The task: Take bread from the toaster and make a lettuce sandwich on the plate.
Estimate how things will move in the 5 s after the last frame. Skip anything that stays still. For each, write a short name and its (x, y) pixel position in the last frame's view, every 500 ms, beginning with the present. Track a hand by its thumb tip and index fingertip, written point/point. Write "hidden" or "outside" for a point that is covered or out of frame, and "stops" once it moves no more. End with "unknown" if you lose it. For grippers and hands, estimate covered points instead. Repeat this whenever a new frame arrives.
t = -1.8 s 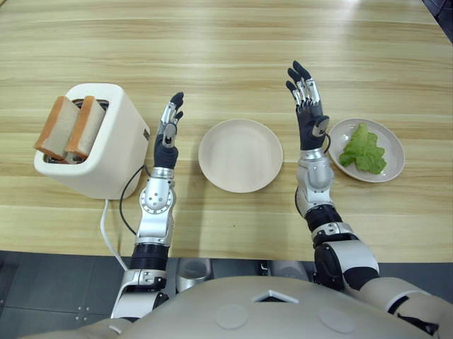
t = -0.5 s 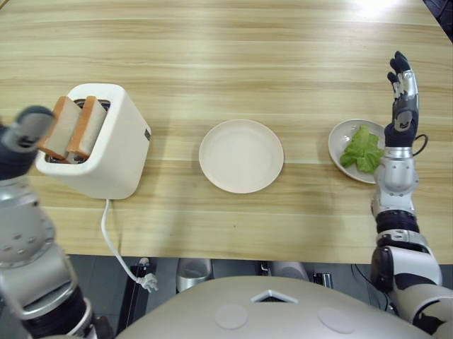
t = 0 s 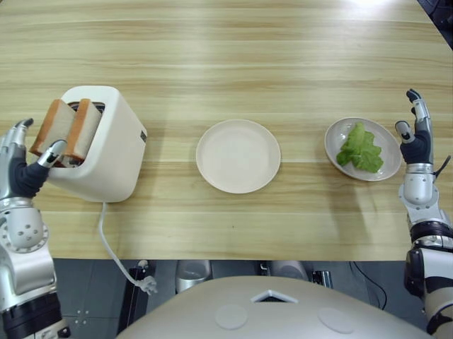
slice of white bread: (57, 132) (57, 131) (56, 130) (56, 124) (39, 92) (69, 42) (182, 57) (226, 114) (231, 147) (237, 153) (242, 158)
green lettuce leaf: (360, 149) (360, 149) (360, 149) (360, 149) (360, 149) (360, 149) (360, 148) (359, 147) (365, 146) (357, 138) (352, 119)
left robot hand: (63, 143)/(31, 121) (61, 143)/(31, 125) (58, 144)/(34, 131) (55, 136)/(35, 121) (54, 130)/(35, 113) outside (165, 42)/(146, 27) (213, 104)/(209, 89) (222, 135)/(219, 124) (219, 118)/(215, 110) (212, 97)/(208, 92)
right robot hand: (399, 124)/(410, 91) (397, 123)/(406, 90) (392, 123)/(402, 90) (386, 123)/(395, 90) (373, 126)/(383, 95) (358, 144)/(375, 116) (355, 167)/(378, 138) (353, 168)/(377, 140) (372, 167)/(378, 136) (365, 150)/(371, 128) (358, 133)/(362, 117)

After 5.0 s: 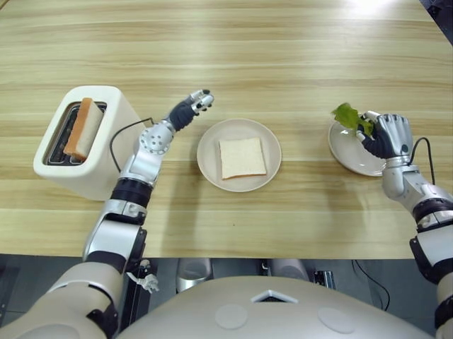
slice of white bread: (84, 130) (81, 129) (81, 129) (81, 129) (81, 129) (81, 129) (80, 127) (52, 85) (107, 46) (179, 63) (217, 103)
green lettuce leaf: (352, 119) (300, 102) (249, 117) (237, 140) (236, 149) (238, 155) (238, 155) (239, 155) (241, 155) stops
left robot hand: (212, 97)/(208, 92) (161, 79)/(160, 54) (125, 86)/(98, 35) (68, 106)/(19, 64) (68, 130)/(19, 104) (98, 139)/(57, 117) (85, 135)/(60, 122) (43, 90)/(29, 81) (94, 35)/(75, 25) (168, 43)/(150, 32) (210, 84)/(201, 74)
right robot hand: (358, 133)/(362, 117) (310, 112)/(314, 92) (258, 120)/(257, 104) (247, 140)/(243, 127) (248, 156)/(242, 144) (241, 172)/(232, 143) (253, 170)/(241, 131) (261, 162)/(249, 119) (269, 155)/(261, 107) (272, 163)/(261, 114) (270, 182)/(251, 133)

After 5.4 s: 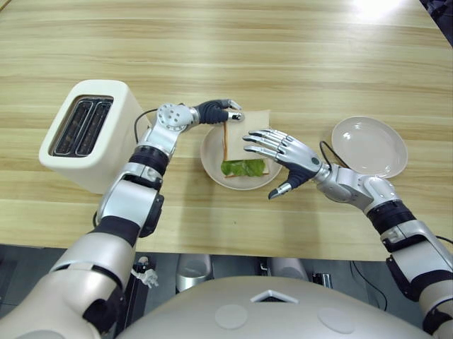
slice of white bread: (246, 157) (246, 157) (246, 157) (245, 158) (244, 161) (243, 163) (243, 163) (243, 164) (239, 154) (231, 130) (229, 117)
slice of white bread: (247, 136) (249, 139) (247, 145) (244, 151) (241, 154) (239, 157) (238, 158) (238, 158) (233, 148) (227, 123) (226, 108)
green lettuce leaf: (243, 155) (243, 155) (243, 156) (243, 158) (242, 161) (241, 164) (241, 164) (240, 164) (236, 154) (228, 130) (226, 115)
round beige plate: (243, 154) (243, 154) (243, 154) (242, 155) (242, 157) (241, 160) (241, 160) (241, 161) (237, 151) (230, 127) (230, 112)
left robot hand: (243, 117)/(241, 108) (245, 120)/(243, 113) (243, 126)/(240, 119) (232, 103)/(222, 94) (218, 59)/(196, 47) (204, 15)/(170, 0) (207, 94)/(188, 80) (211, 173)/(206, 160) (218, 207)/(222, 194) (218, 171)/(220, 159) (207, 150)/(207, 139)
right robot hand: (269, 196)/(243, 148) (266, 196)/(242, 149) (266, 195)/(244, 152) (264, 195)/(243, 157) (261, 195)/(241, 160) (258, 196)/(239, 164) (265, 207)/(249, 183) (272, 218)/(259, 201) (269, 207)/(259, 195) (257, 169)/(251, 157) (256, 154)/(251, 143)

